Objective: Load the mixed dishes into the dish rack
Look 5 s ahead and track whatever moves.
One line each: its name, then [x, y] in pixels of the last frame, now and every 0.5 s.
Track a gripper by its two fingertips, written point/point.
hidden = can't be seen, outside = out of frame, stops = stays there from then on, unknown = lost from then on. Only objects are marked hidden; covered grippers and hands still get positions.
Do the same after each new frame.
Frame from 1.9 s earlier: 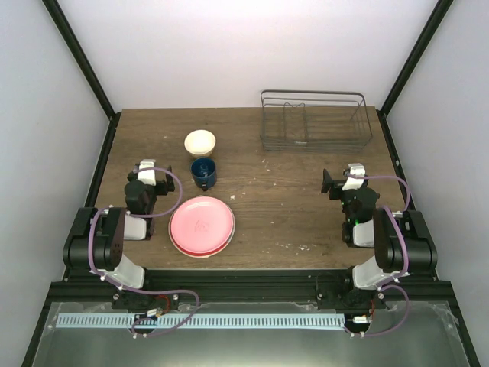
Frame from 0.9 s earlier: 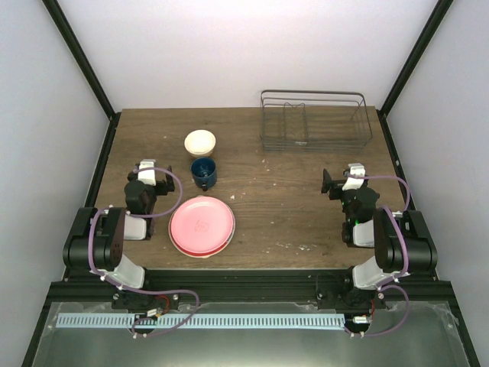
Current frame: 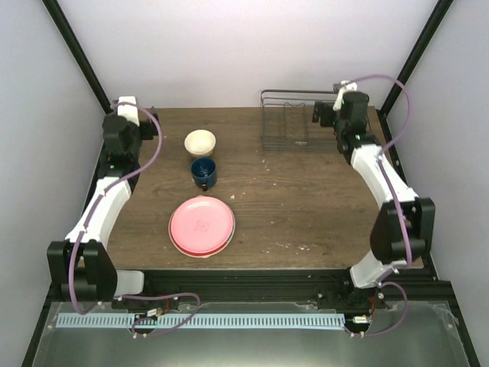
wire dish rack: [316, 122] [316, 122] [316, 122] [316, 122] [311, 132] [305, 146] [302, 157] [301, 166] [300, 169] stops
robot's left gripper: [122, 110]/[154, 108] [133, 126]/[162, 124] [133, 129]/[162, 127] [135, 132]/[164, 130] [139, 135]/[167, 133] [142, 135]/[169, 132] [143, 135]/[170, 133] [143, 135]/[170, 133] [147, 129]/[174, 127] [189, 129]/[216, 132] [212, 151]/[237, 156]
robot's right gripper: [317, 103]/[346, 104] [300, 109]/[325, 114] [286, 128]/[311, 132] [283, 138]/[308, 140] [280, 155]/[306, 156] [271, 169]/[298, 170] [273, 183]/[301, 184] [268, 197]/[296, 196] [258, 185]/[288, 182] [277, 147]/[306, 145] [338, 134]/[366, 136]

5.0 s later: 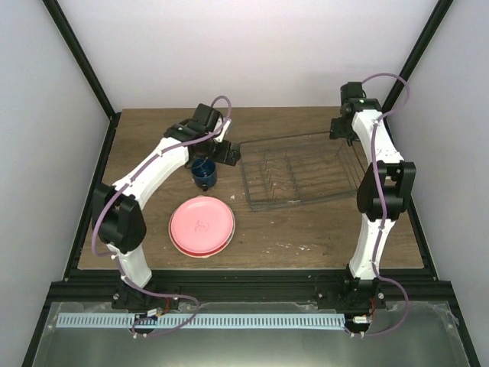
wire dish rack: [300, 170] [300, 170] [300, 170] [295, 172] [289, 175] [291, 177] stops
robot's left gripper: [214, 152]/[238, 157] [223, 162]/[246, 168] [227, 168]/[250, 175] [228, 169]/[250, 176] [228, 170]/[250, 177] [230, 175]/[252, 183] [230, 179]/[252, 188] [227, 178]/[250, 187] [205, 143]/[231, 150] [149, 127]/[175, 123] [162, 138]/[186, 133]
robot's right gripper: [339, 136]/[368, 138] [336, 154]/[363, 156] [333, 164]/[360, 168] [332, 176]/[360, 182] [322, 196]/[350, 202] [325, 202]/[354, 208] [327, 204]/[356, 210] [330, 188]/[360, 193] [330, 153]/[362, 157] [322, 131]/[353, 134] [318, 130]/[348, 133]

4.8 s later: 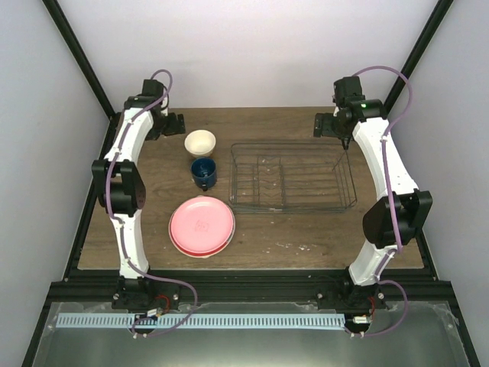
cream bowl: [200, 143] [200, 143] [200, 143] [201, 143] [202, 137] [205, 117] [215, 106] [235, 123] [250, 135] [254, 137] [257, 138]
robot's left gripper: [156, 136]/[181, 130] [172, 144]/[194, 139] [180, 147]/[194, 144] [186, 150]/[192, 149] [191, 148]/[192, 148] [186, 111]/[188, 110] [214, 119]/[216, 119] [226, 128]/[227, 128] [244, 136]/[245, 136] [248, 137]/[249, 137] [250, 137]/[251, 137]
robot's right gripper: [319, 130]/[349, 133] [315, 131]/[345, 134] [313, 135]/[343, 138] [313, 141]/[342, 144] [306, 138]/[335, 141] [293, 130]/[320, 132] [281, 130]/[304, 131] [272, 136]/[290, 137] [263, 137]/[277, 138] [259, 138]/[272, 139] [257, 141]/[267, 143]

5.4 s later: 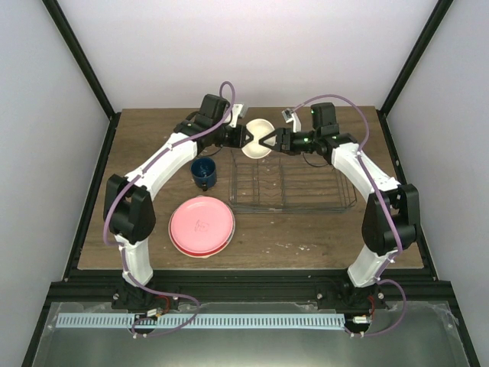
cream bowl: [258, 138] [258, 142] [273, 146] [297, 153] [317, 165] [326, 178] [327, 177] [324, 177] [318, 182] [317, 182] [319, 178]
robot's left gripper: [250, 138]/[251, 138] [245, 137]/[257, 138] [224, 139]/[241, 139] [210, 135]/[228, 136] [211, 140]/[228, 141] [211, 141]/[229, 142] [212, 142]/[230, 143] [212, 141]/[230, 142] [212, 142]/[230, 142] [205, 145]/[224, 146] [199, 151]/[218, 153]
robot's right gripper: [259, 142]/[268, 145] [259, 146]/[268, 147] [268, 146]/[282, 146] [294, 148]/[313, 147] [311, 167]/[331, 164] [320, 179]/[338, 173] [324, 178]/[340, 170] [314, 180]/[337, 167] [300, 188]/[323, 174] [301, 188]/[323, 174] [313, 182]/[335, 168]

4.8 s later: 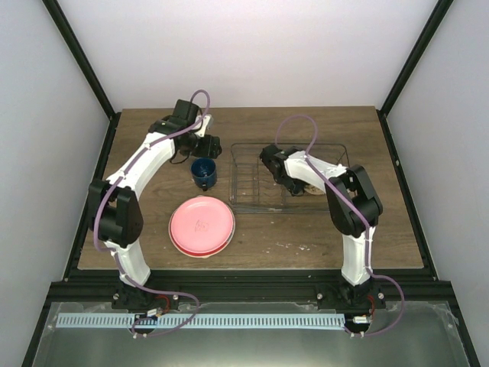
cream bowl: [317, 181] [322, 174] stops
dark blue mug: [204, 173] [204, 173] [204, 173] [204, 173] [205, 174] [209, 174] [217, 155] [225, 133] [242, 129] [245, 132] [247, 131]
robot's left gripper: [201, 150]/[220, 151] [194, 155]/[214, 157] [174, 163]/[196, 164] [184, 172]/[200, 172] [193, 175]/[199, 175] [199, 174]/[200, 174] [201, 145]/[202, 145] [218, 134]/[219, 134] [239, 129]/[239, 129] [242, 134]/[242, 133] [245, 131]/[245, 131]
robot's right gripper: [305, 185]/[326, 170] [309, 180]/[333, 167] [285, 166]/[312, 156] [270, 160]/[297, 152] [268, 160]/[295, 152] [259, 159]/[285, 152] [253, 158]/[269, 159] [250, 152]/[253, 158] [249, 146]/[249, 151] stops

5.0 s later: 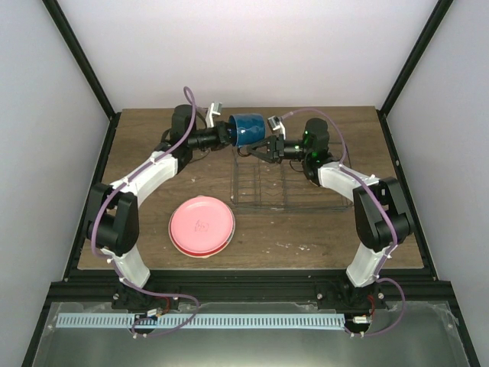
dark blue mug: [247, 131] [245, 132] [253, 132] [283, 136] [300, 155] [304, 168] [307, 174] [306, 179] [308, 184] stops
robot's left gripper: [245, 132]/[245, 132] [243, 134]/[245, 133] [240, 145]/[246, 142] [216, 150]/[223, 147] [214, 146]/[222, 144] [211, 148]/[220, 146] [211, 147]/[220, 145] [213, 141]/[222, 139] stops
robot's right gripper: [247, 149]/[247, 150] [248, 149]/[248, 150] [256, 147]/[257, 148] [282, 150]/[284, 151] [303, 169]/[306, 170] [307, 182]/[310, 183] [315, 188]/[319, 188] [319, 189]/[322, 188] [321, 196]/[324, 194] [319, 197]/[325, 195] [311, 198]/[331, 189]

